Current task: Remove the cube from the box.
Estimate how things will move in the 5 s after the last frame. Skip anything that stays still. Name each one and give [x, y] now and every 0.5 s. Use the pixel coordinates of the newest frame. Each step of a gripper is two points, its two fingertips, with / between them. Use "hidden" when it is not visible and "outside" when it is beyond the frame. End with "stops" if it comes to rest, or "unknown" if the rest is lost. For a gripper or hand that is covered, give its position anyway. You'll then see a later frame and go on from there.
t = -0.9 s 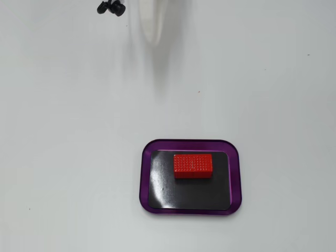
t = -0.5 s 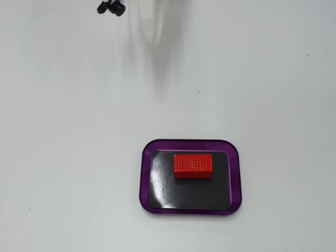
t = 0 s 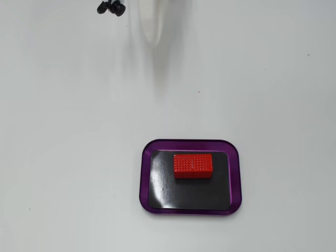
red block: [193, 166] [193, 166] [193, 166] [193, 166] [193, 166] [193, 169] [192, 157] [190, 107] [187, 84] [184, 87] [180, 89]
white robot gripper: [151, 42]/[154, 46] [146, 7]/[151, 15] [137, 67]/[140, 71] [177, 157]/[178, 146] [199, 176]/[196, 153] [204, 183]/[201, 162] [205, 172]/[202, 152] [204, 120]/[202, 103] [201, 96]/[199, 81] [196, 97]/[195, 83] [192, 99]/[190, 86]

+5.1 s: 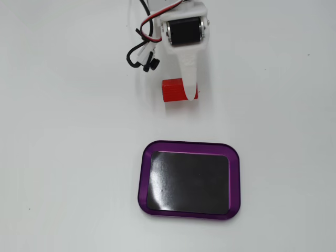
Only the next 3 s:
red block: [180, 90] [188, 87] [193, 97] stops
white robot gripper: [191, 100]/[190, 87] [199, 96]/[197, 82] [202, 101]/[198, 82] outside outside outside [134, 42]/[144, 45]

